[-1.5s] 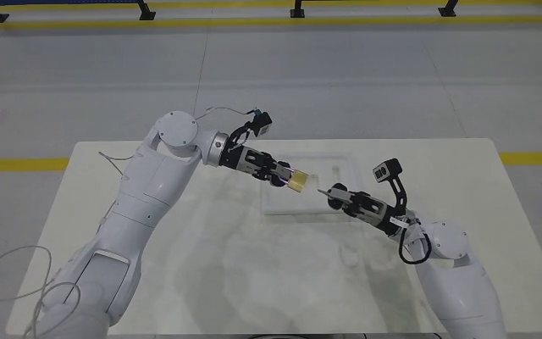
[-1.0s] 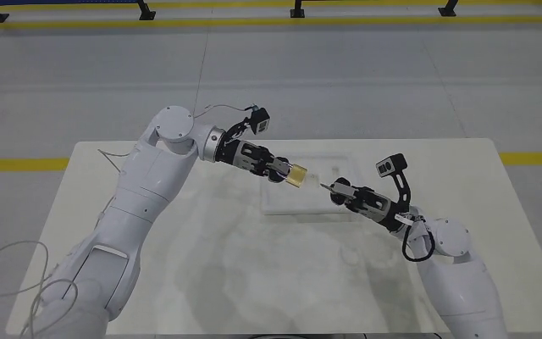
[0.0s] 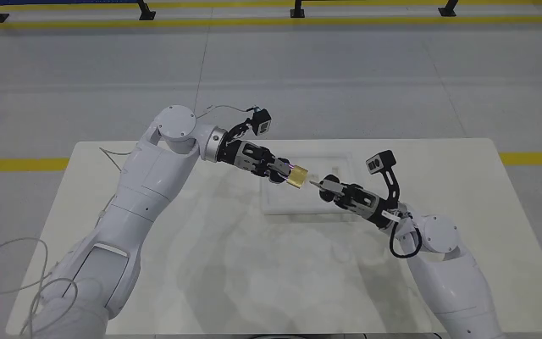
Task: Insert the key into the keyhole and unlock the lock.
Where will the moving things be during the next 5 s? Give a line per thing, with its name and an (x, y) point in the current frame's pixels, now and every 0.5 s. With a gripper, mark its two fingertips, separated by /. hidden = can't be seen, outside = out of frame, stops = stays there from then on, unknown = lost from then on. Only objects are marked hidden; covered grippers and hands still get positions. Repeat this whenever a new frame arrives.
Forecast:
small silver key: (318, 185) (316, 183) (313, 181) (311, 181) (309, 181) stops
robot's right gripper: (320, 182)/(320, 182) (318, 180)/(318, 180) (315, 180)/(315, 180) (313, 180)/(312, 180) (311, 179)/(311, 179) (311, 178)/(311, 178) (309, 178)/(309, 178) (311, 176)/(308, 178) (314, 176)/(310, 179) (316, 180)/(313, 183) (309, 181)/(309, 181)

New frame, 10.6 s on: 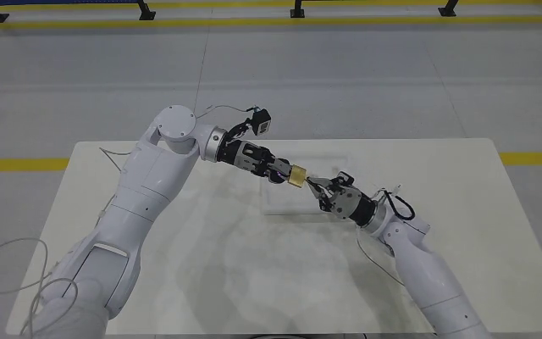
robot's right gripper: (307, 177)/(306, 178) (306, 178)/(306, 178) (304, 180)/(304, 181) (304, 180)/(304, 181) (304, 180)/(304, 180) (304, 181)/(304, 181) (303, 182)/(303, 182) (303, 182)/(303, 182) (304, 179)/(301, 187) (311, 171)/(302, 187) (339, 156)/(309, 201)

